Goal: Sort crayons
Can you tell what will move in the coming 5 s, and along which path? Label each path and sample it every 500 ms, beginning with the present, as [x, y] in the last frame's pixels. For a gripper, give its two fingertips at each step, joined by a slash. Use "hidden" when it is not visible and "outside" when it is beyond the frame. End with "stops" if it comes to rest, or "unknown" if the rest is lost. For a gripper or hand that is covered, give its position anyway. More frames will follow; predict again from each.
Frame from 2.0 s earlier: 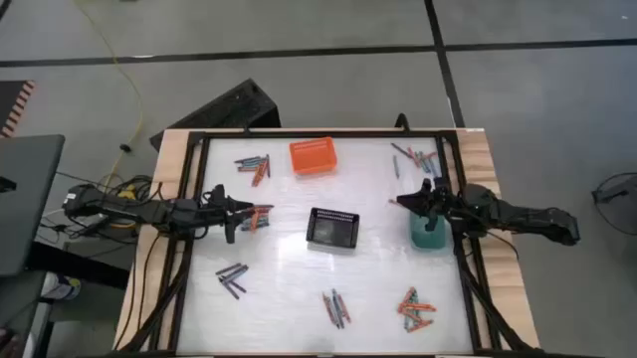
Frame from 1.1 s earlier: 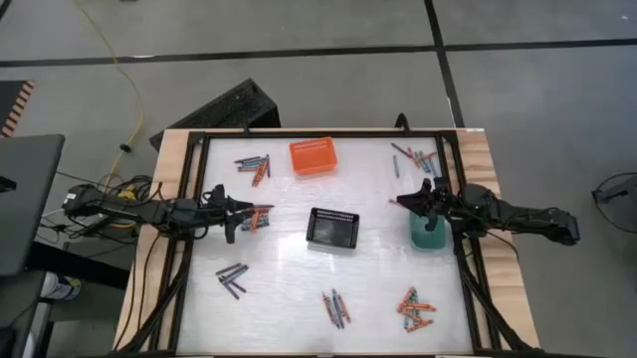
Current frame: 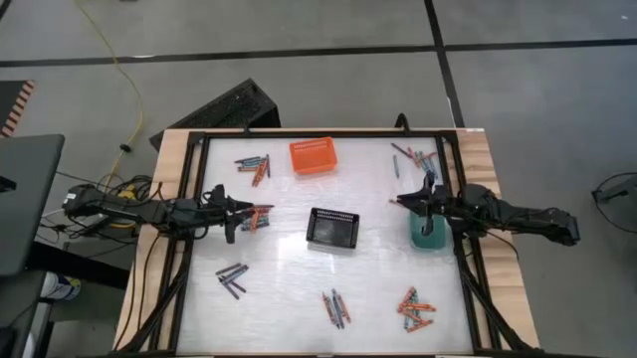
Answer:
orange crayon: [400, 205] [400, 205] [400, 205] [400, 205] [400, 205] [400, 205] [400, 205] [400, 205] [400, 205] [400, 205] [415, 192]
robot's right gripper: [397, 200]/[397, 196] [397, 200]/[397, 196] [409, 183]/[409, 180] [414, 164]/[414, 160] [378, 163]/[379, 159] [363, 168]/[364, 164] [365, 188]/[368, 180] [384, 207]/[386, 198] [396, 205]/[399, 197] [395, 210]/[398, 202] [393, 208]/[395, 202]

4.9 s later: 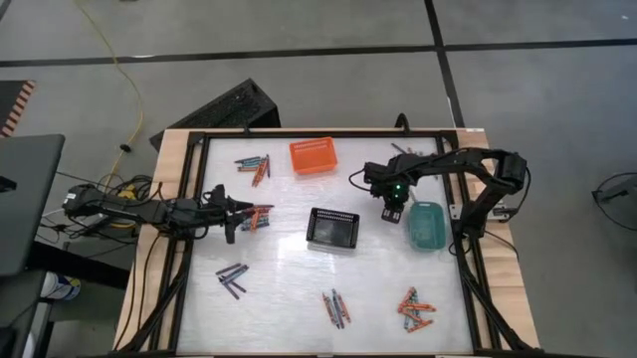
orange crayon: [411, 193] [429, 190] [438, 185] stops
robot's right gripper: [393, 208]/[395, 202] [404, 191]/[408, 184] [425, 182]/[433, 176] [427, 185]/[433, 181] [420, 180]/[427, 177] [405, 153]/[412, 151] [402, 151]/[409, 149] [408, 149]/[414, 148] [404, 151]/[410, 150] [405, 152]/[409, 151] [407, 154]/[407, 154]

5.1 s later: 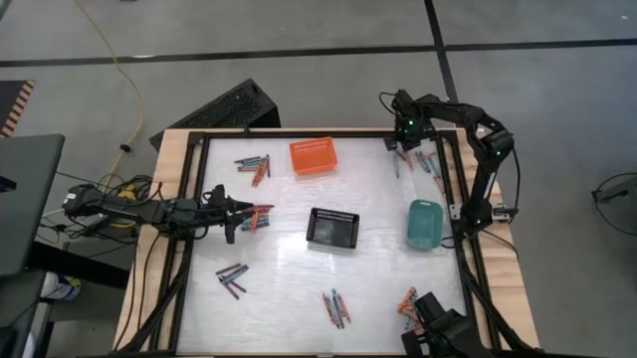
robot's right gripper: [407, 154]/[407, 154] [408, 153]/[408, 153] [394, 139]/[394, 139] [329, 126]/[329, 126] [294, 141]/[294, 141] [301, 154]/[301, 154] [317, 156]/[317, 156] [318, 159]/[318, 156] [317, 156]/[318, 150] [317, 170]/[317, 161] [322, 173]/[322, 162]

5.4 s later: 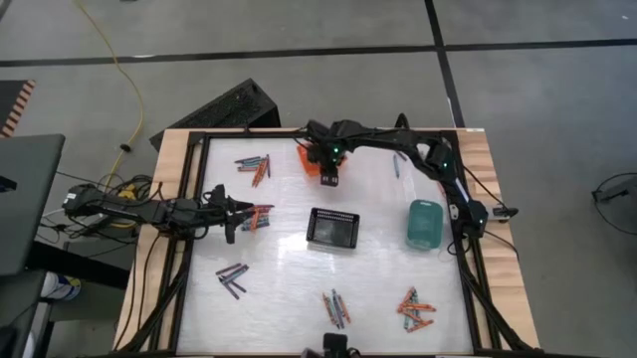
robot's left gripper: [254, 206]/[256, 212] [254, 206]/[256, 212] [254, 206]/[256, 212] [254, 206]/[256, 212] [254, 206]/[256, 212] [254, 206]/[256, 212] [253, 201]/[255, 207] [245, 170]/[250, 176] [249, 192]/[253, 197] [250, 214]/[254, 220] [253, 214]/[258, 219]
robot's right gripper: [324, 176]/[325, 166] [324, 171]/[326, 165] [326, 172]/[328, 167] [325, 172]/[328, 167] [320, 172]/[324, 162] [327, 182]/[329, 168] [332, 216]/[332, 199] [344, 239]/[343, 221] [370, 256]/[372, 239] [385, 259]/[390, 243] [386, 259]/[389, 242]

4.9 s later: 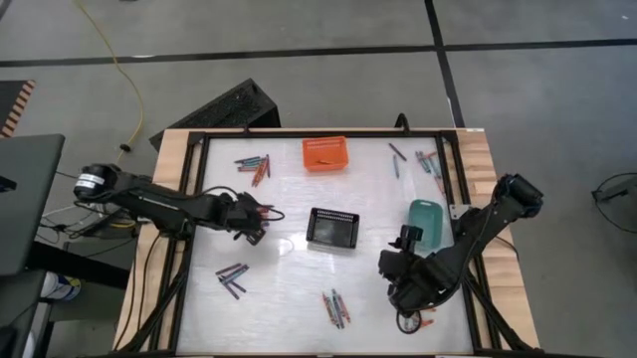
robot's right gripper: [385, 258]/[389, 242] [391, 265]/[394, 248] stops

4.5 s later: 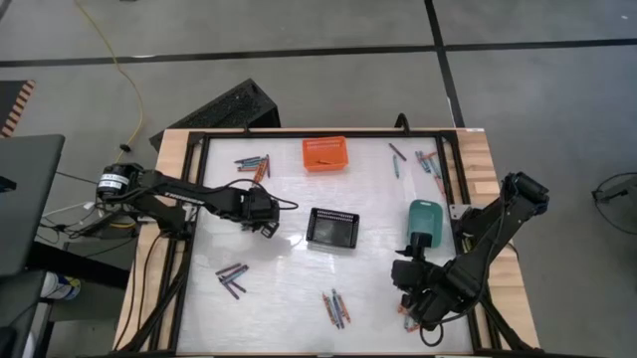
black crayon: [255, 227] [255, 227] [260, 244] [265, 260] [269, 277] [274, 292] [278, 308] [279, 321] [277, 325] [281, 319] [293, 302]
robot's right gripper: [394, 267]/[396, 250] [394, 268]/[396, 251] [394, 268]/[396, 251] [394, 268]/[396, 251] [391, 272]/[393, 254] [331, 318]/[326, 300] [297, 325]/[291, 311] [289, 330]/[284, 317] [286, 318]/[284, 313] [287, 312]/[287, 312] [306, 292]/[306, 292]

